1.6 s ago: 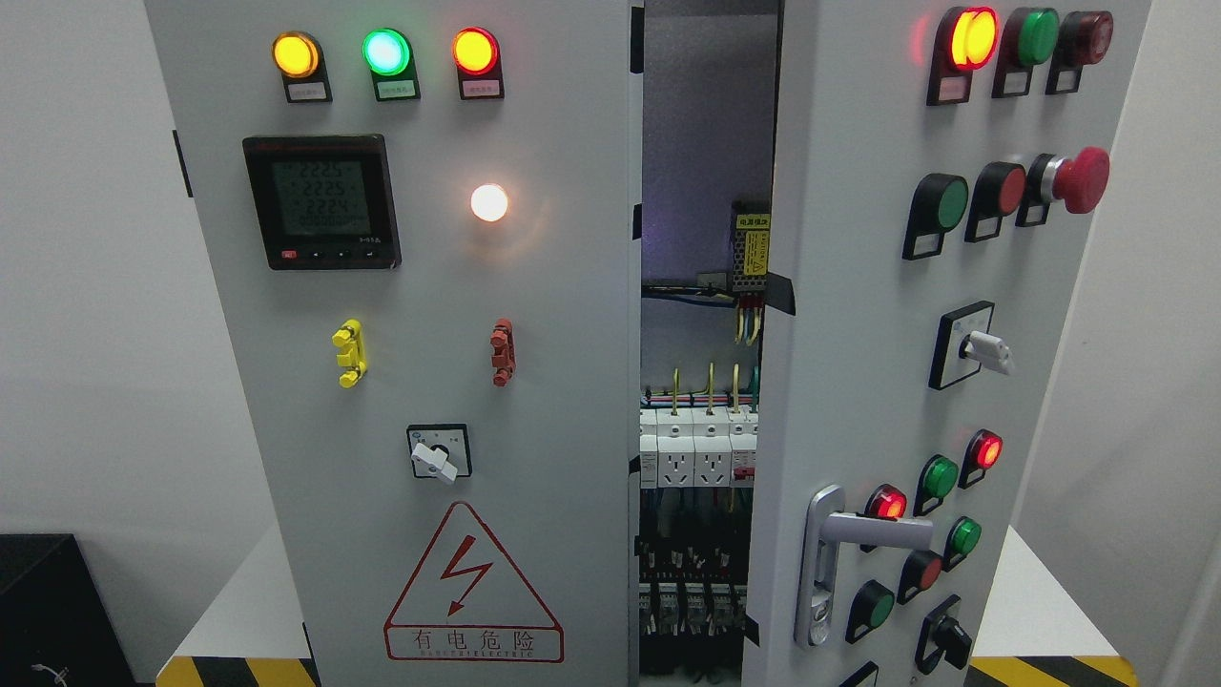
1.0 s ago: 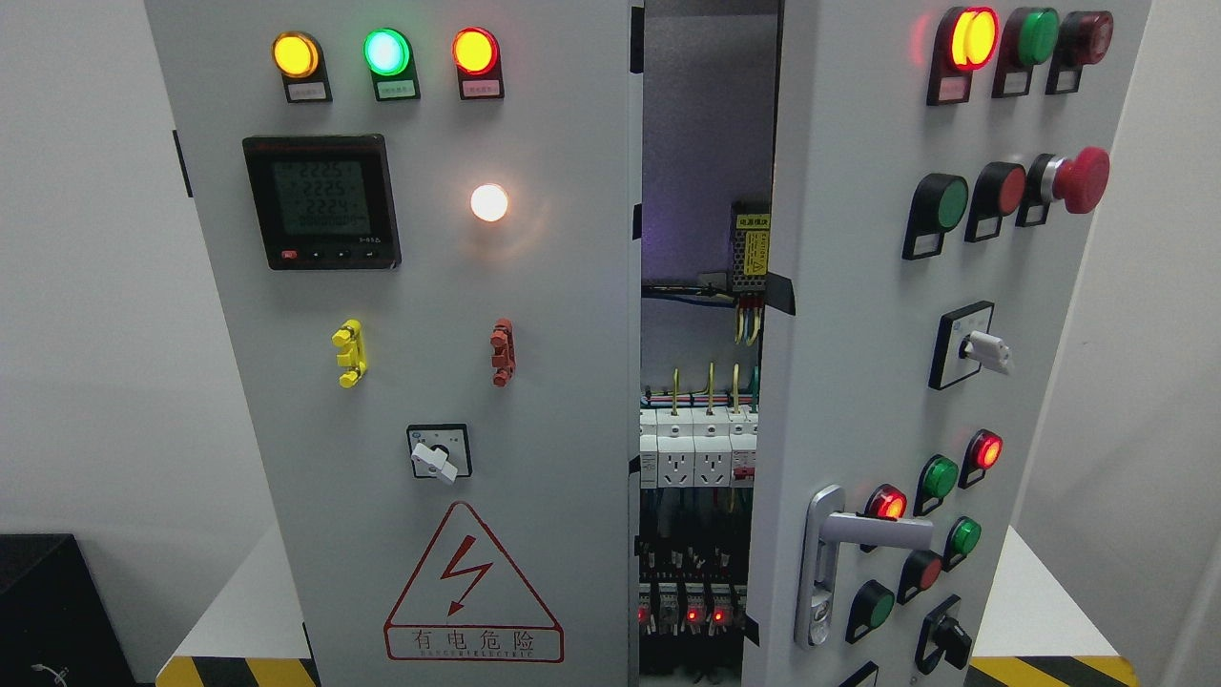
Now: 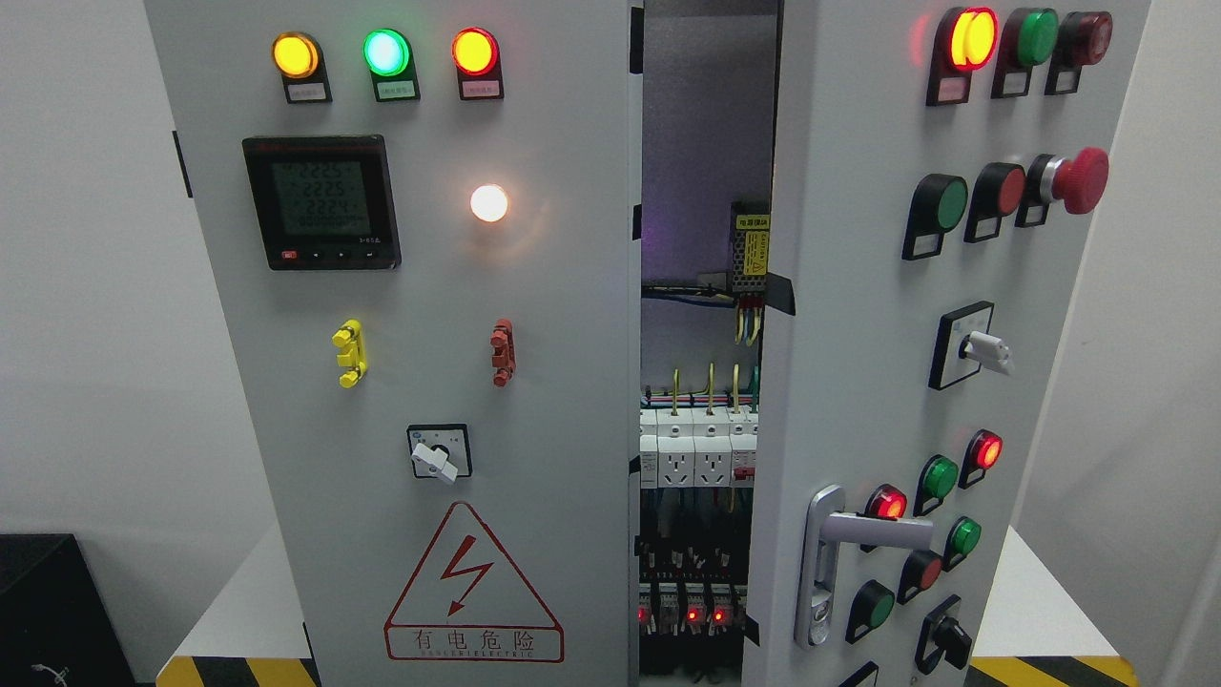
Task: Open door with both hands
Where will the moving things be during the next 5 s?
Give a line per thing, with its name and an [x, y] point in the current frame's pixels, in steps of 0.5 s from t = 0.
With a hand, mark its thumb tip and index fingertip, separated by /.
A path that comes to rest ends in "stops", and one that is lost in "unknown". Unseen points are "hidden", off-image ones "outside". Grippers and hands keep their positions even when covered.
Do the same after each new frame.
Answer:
left robot hand: outside outside outside outside [181, 343]/[233, 365] [248, 328]/[293, 352] [375, 313]/[409, 340] [455, 344]/[521, 358] [505, 373]/[620, 370] [603, 320]/[710, 322] [699, 292]/[784, 297]

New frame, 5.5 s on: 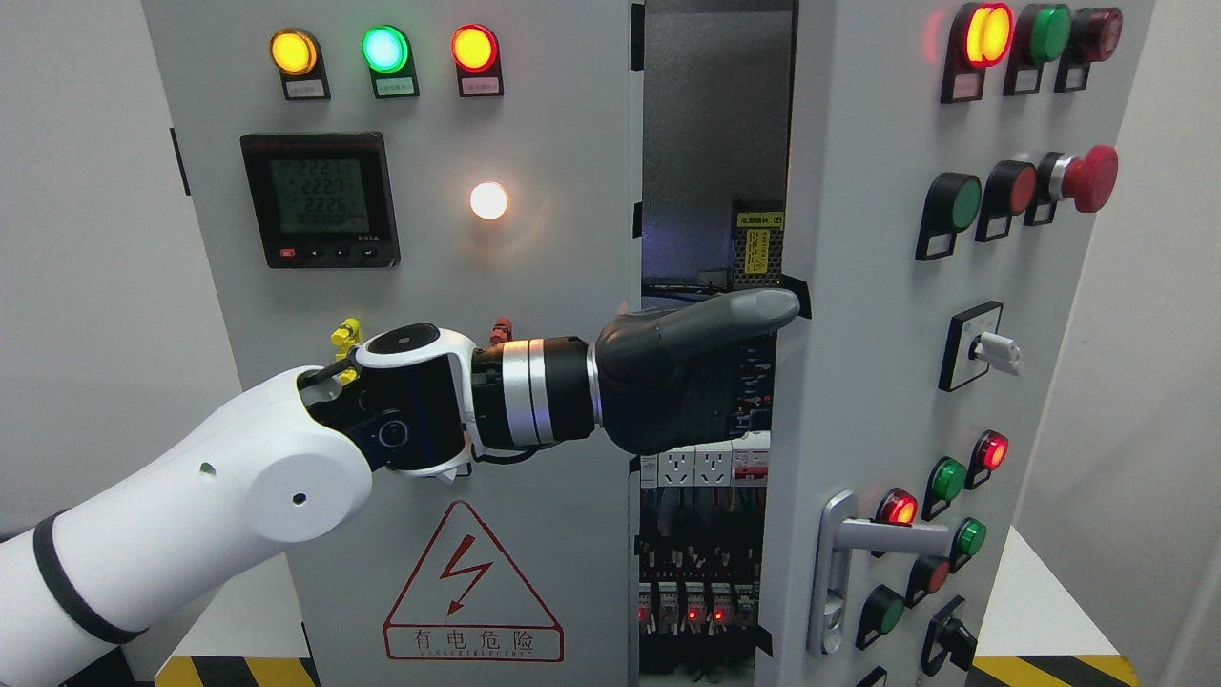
grey cabinet door with handle and push buttons: [929, 342] [1002, 347] [1100, 357] [1120, 368] [1127, 374] stops
left robot hand: [796, 303]/[832, 311] [914, 321]/[956, 332] [1091, 360]/[1135, 357] [1219, 435]/[1215, 386] [1219, 513]/[1219, 433] [1219, 527]/[1219, 446] [1219, 531]/[1219, 456] [1151, 549]/[1173, 494] [979, 587]/[1057, 577] [874, 611]/[986, 628] outside

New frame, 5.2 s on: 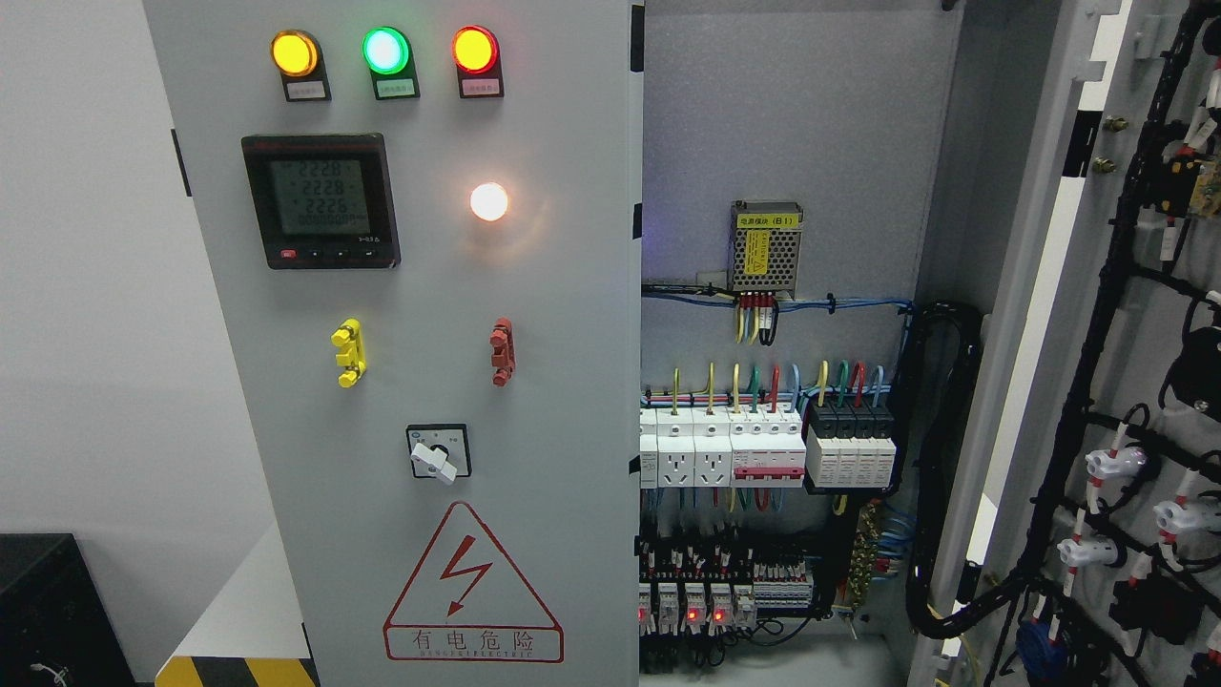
right robot hand: outside outside outside outside outside outside outside outside [809, 685]/[776, 645] [792, 646]/[753, 568] [772, 595]/[726, 479]

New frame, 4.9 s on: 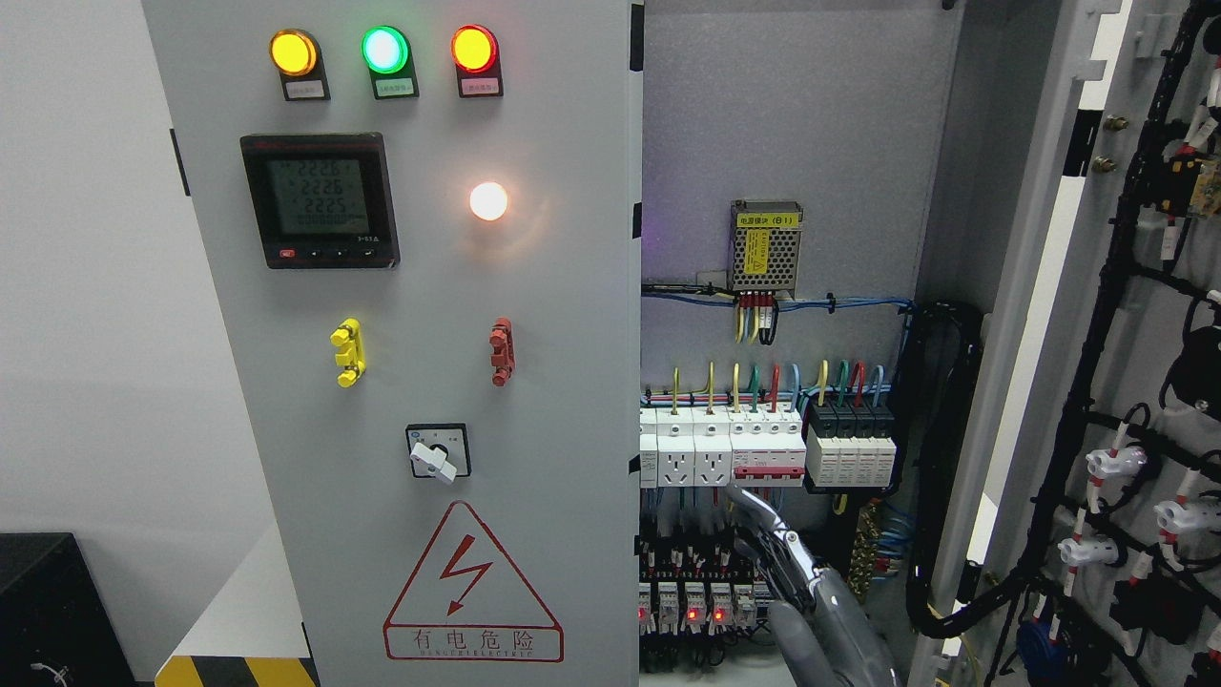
right robot hand: [775, 607]/[729, 489] [759, 543]/[716, 441] [754, 492]/[720, 404] [744, 461]/[714, 388] [735, 446]/[708, 382] [724, 432]/[701, 376] [709, 421]/[687, 366] [700, 415]/[676, 363] [700, 400]/[672, 356] [701, 386]/[671, 345] [706, 381]/[668, 343]

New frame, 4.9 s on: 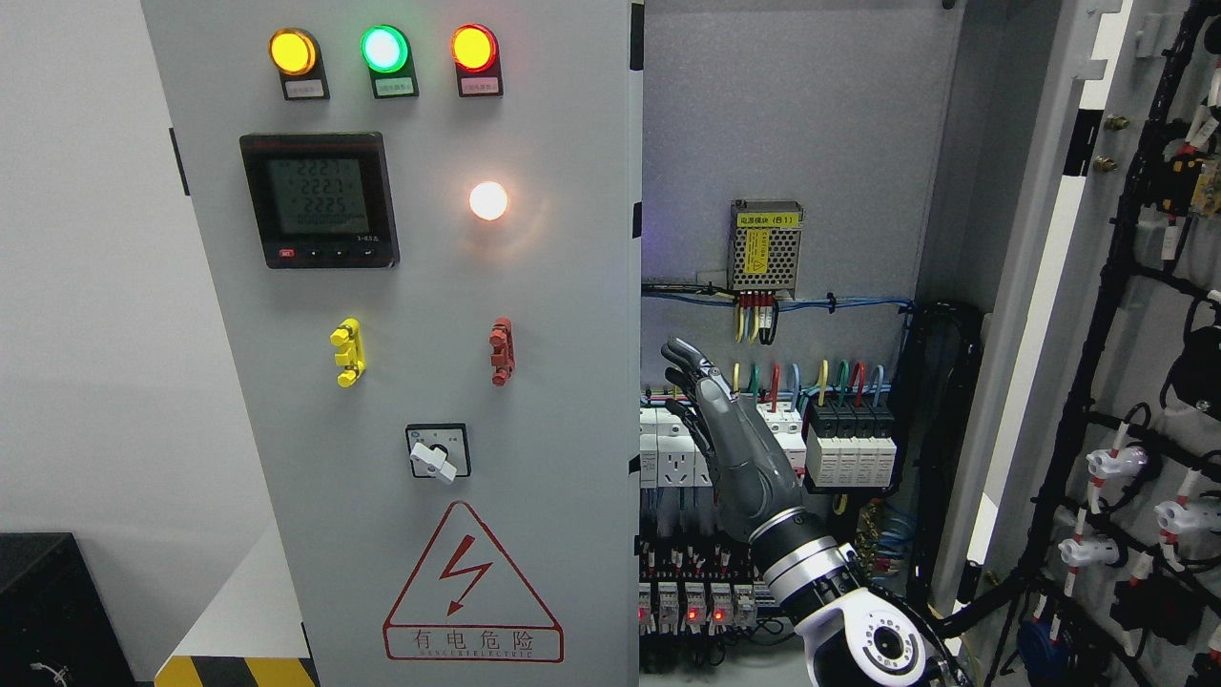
right robot hand: [704, 382]/[668, 343] [707, 376]/[666, 341] [707, 370]/[663, 340] [710, 366]/[660, 340] [712, 364]/[657, 342] [714, 359]/[656, 340] [715, 352]/[654, 336] [715, 347]/[652, 333] stops

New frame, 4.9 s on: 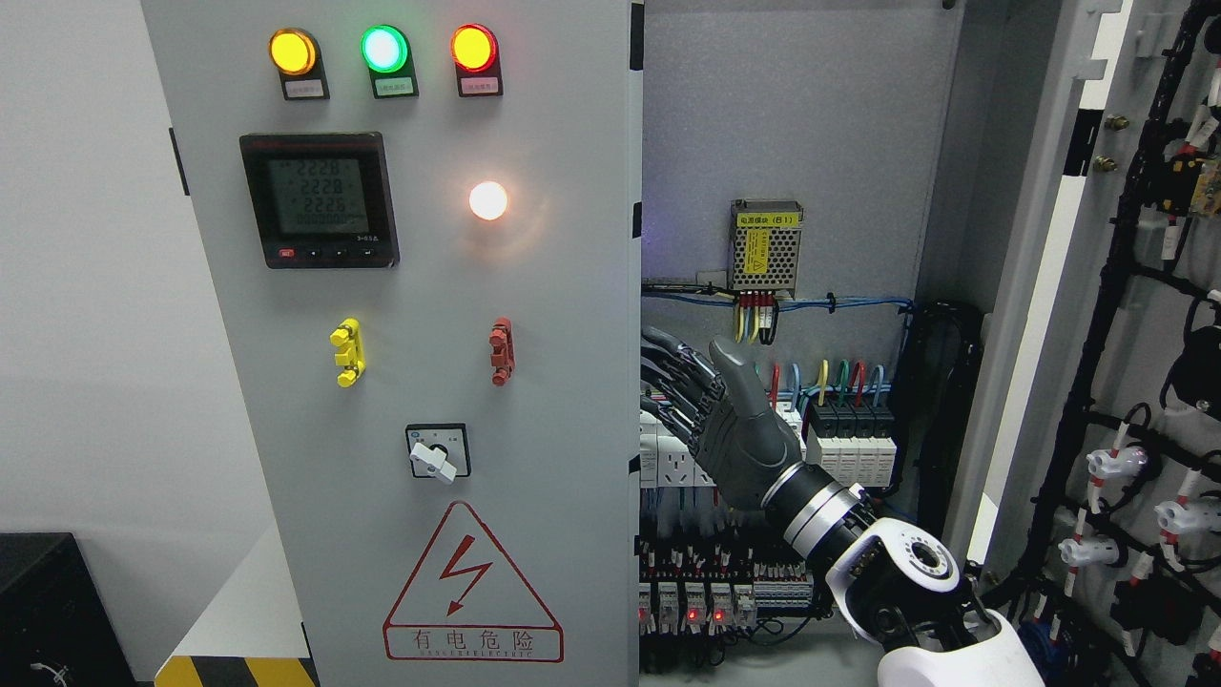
grey cabinet door with meter and warning sign: [429, 328] [429, 328] [429, 328] [429, 329] [428, 329] [427, 330] [418, 332] [418, 332] [416, 332] [410, 334] [401, 336]
right robot hand: [715, 342]/[643, 332] [716, 342]/[639, 333] [711, 344]/[632, 335] [707, 345]/[627, 339] [703, 344]/[627, 341] [700, 344]/[626, 343] [702, 343]/[618, 342] [691, 364]/[609, 361] [670, 380]/[596, 383] [651, 391]/[578, 402] [632, 406]/[563, 423]

